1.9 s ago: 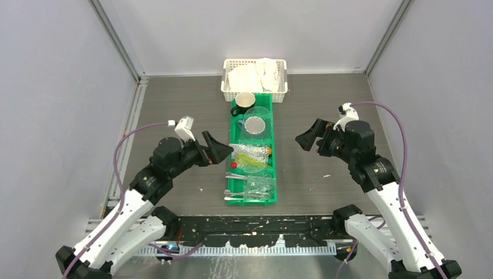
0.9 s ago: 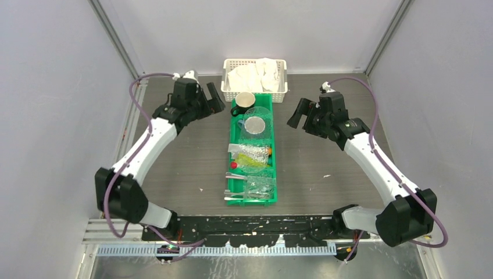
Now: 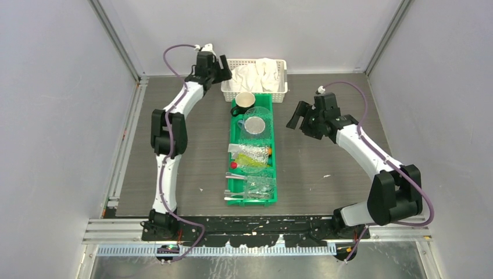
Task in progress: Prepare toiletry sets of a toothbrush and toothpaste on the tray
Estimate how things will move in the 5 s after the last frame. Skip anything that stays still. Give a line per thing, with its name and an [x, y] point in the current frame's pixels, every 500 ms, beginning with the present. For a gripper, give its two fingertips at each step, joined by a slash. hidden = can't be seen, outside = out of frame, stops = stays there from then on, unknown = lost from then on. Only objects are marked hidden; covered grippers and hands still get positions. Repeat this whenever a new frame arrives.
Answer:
white basket with towels: [254, 80] [252, 79] [220, 80] [195, 83] [181, 87] stops
clear textured oval tray: [255, 139] [255, 139] [255, 139] [255, 139] [255, 139] [255, 139] [255, 139] [255, 139] [253, 136] [252, 132] [265, 124]
robot's left gripper: [217, 77]/[231, 74] [219, 88]/[225, 87] [188, 93]/[190, 92] [163, 100]/[165, 99] [148, 102]/[153, 95] [153, 93]/[159, 85] [206, 103]/[207, 103] [200, 124]/[208, 121] [200, 135]/[207, 132] [201, 142]/[207, 139] [211, 171]/[218, 169]
robot's right gripper: [288, 126]/[305, 133] [284, 132]/[300, 139] [282, 132]/[297, 139] [281, 134]/[296, 141] [279, 135]/[292, 142] [285, 141]/[299, 146] [284, 159]/[296, 162] [266, 156]/[273, 160] [258, 150]/[262, 154] [254, 148]/[254, 148] [275, 127]/[275, 127]

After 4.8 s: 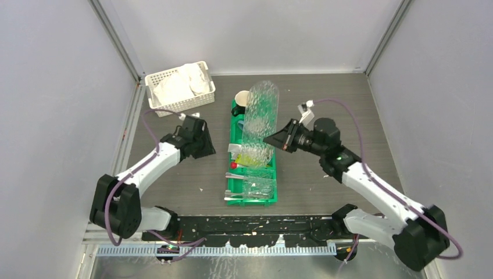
green compartment bin: [253, 149] [253, 149] [263, 146] [280, 137] [287, 122] [288, 112] [284, 113] stops
clear textured oval tray: [260, 123] [277, 124] [293, 122] [311, 121] [321, 125] [322, 130] [324, 134] [318, 135] [290, 141] [263, 156] [249, 176]
black mug with cream interior: [244, 103] [244, 103] [245, 103] [249, 103] [249, 100] [245, 95] [243, 91] stops
blue mug with white interior: [253, 126] [253, 126] [259, 125] [272, 119] [278, 110] [275, 102] [272, 99] stops
clear plastic toothbrush holder: [259, 184] [258, 184] [277, 181] [308, 165] [326, 141] [329, 125] [323, 125] stops
robot's left gripper: [208, 154]/[214, 152] [204, 191]/[210, 189] [236, 193]/[243, 193] [286, 181]/[293, 181] [306, 164]/[312, 165] [307, 149]/[313, 149] [300, 170]/[307, 171] [231, 158]/[239, 157] [201, 159]/[209, 157] [187, 165]/[195, 163] [189, 171]/[197, 168]
robot's right gripper: [265, 139]/[265, 139] [285, 138]/[285, 138] [297, 138]/[298, 138] [315, 140]/[316, 140] [324, 146]/[325, 146] [322, 150]/[323, 150] [329, 156]/[330, 156] [324, 151]/[325, 151] [295, 152]/[296, 151] [269, 169]/[269, 168] [258, 185]/[258, 181]

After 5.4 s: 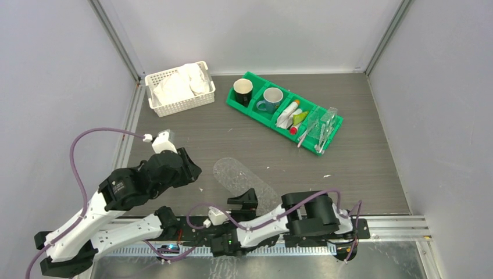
robot's left gripper: [192, 171]/[201, 169] [207, 170]/[216, 168] [214, 168]/[216, 168] [227, 159]/[237, 158] [232, 160]/[241, 159] [231, 162]/[240, 161] [229, 158]/[237, 157] [225, 95]/[233, 92] [225, 104]/[233, 103] [225, 99]/[233, 98] [229, 97]/[233, 97]
robot's right gripper: [247, 203]/[252, 188] [252, 187]/[272, 172] [257, 217]/[257, 217] [237, 236]/[237, 235] [257, 215]/[257, 215] [261, 203]/[261, 203] [268, 198]/[269, 198] [312, 147]/[324, 150] [325, 142]/[337, 146] [320, 146]/[330, 149] [313, 148]/[322, 150]

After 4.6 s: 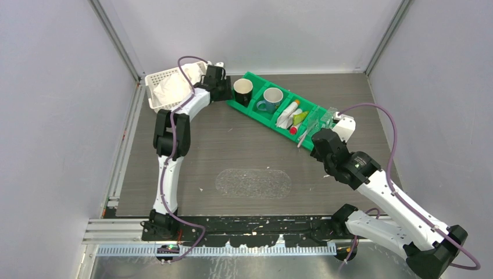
green compartment bin: [284, 113] [284, 113] [277, 117] [269, 123] [266, 125] stops
black mug with cream interior: [243, 91] [242, 91] [234, 104] [224, 120] [221, 124] [221, 124] [222, 124] [222, 124] [223, 125] [220, 123] [215, 139]
blue mug with white interior: [272, 99] [272, 99] [266, 106] [256, 116] [253, 119] [253, 119] [253, 119] [253, 119] [253, 121] [261, 116] [279, 136]
clear plastic toothbrush holder: [323, 125] [323, 124] [319, 121] [313, 119] stops
robot's left gripper: [225, 98]/[232, 96] [229, 97]/[233, 97] [220, 113]/[225, 112] [208, 137]/[213, 135] [199, 135]/[208, 132] [205, 135]/[213, 131] [209, 135]/[217, 131] [213, 131]/[220, 126] [216, 130]/[217, 130] [213, 118]/[214, 117] [204, 150]/[206, 150]
robot's right gripper: [317, 146]/[328, 149] [312, 148]/[321, 151] [312, 146]/[322, 149] [305, 147]/[315, 149] [284, 138]/[293, 139] [264, 122]/[274, 121] [262, 118]/[272, 118] [259, 114]/[269, 113] [262, 120]/[263, 120] [267, 117]/[268, 117] [295, 136]/[296, 136]

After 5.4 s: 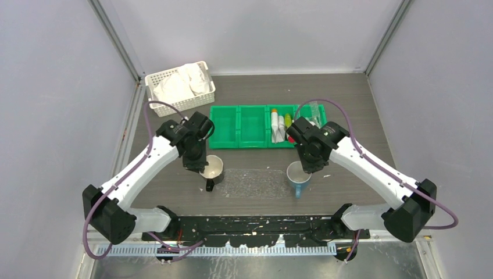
robot's left gripper: [201, 171]/[202, 171] [205, 173]/[207, 173] [205, 176]/[208, 176] [203, 179]/[211, 178] [200, 156]/[218, 153] [201, 156]/[224, 152] [200, 157]/[222, 152] [202, 157]/[223, 153] [205, 160]/[225, 155] stops
robot's right gripper: [310, 172]/[311, 171] [301, 173]/[302, 173] [299, 174]/[300, 174] [296, 175]/[303, 174] [306, 137]/[316, 137] [315, 112]/[325, 120] [318, 100]/[325, 109] [312, 101]/[317, 110] [308, 105]/[313, 114] [308, 109]/[313, 118] [302, 112]/[306, 120]

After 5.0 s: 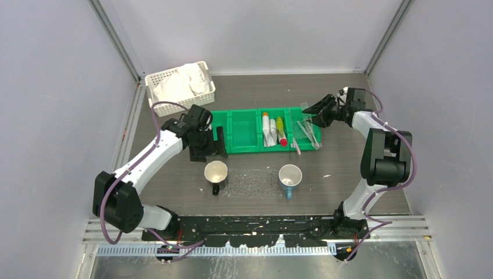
clear plastic toothbrush holder: [303, 120] [301, 115] [285, 122] [265, 143] [257, 167] [245, 180] stops
robot's left gripper: [206, 160]/[226, 156] [207, 161]/[226, 156] [206, 160]/[226, 156] [201, 159]/[222, 154] [196, 158]/[219, 152] [196, 158]/[219, 153] [195, 158]/[218, 153] [196, 157]/[219, 153] [197, 157]/[218, 152] [195, 159]/[216, 155] [193, 163]/[214, 158]
robot's right gripper: [302, 112]/[305, 120] [300, 113]/[302, 116] [286, 99]/[290, 100] [265, 152]/[269, 148] [259, 179]/[262, 174] [248, 190]/[250, 185] [246, 193]/[248, 188] [247, 194]/[256, 178] [249, 169]/[251, 166] [241, 160]/[245, 156] [235, 179]/[240, 174]

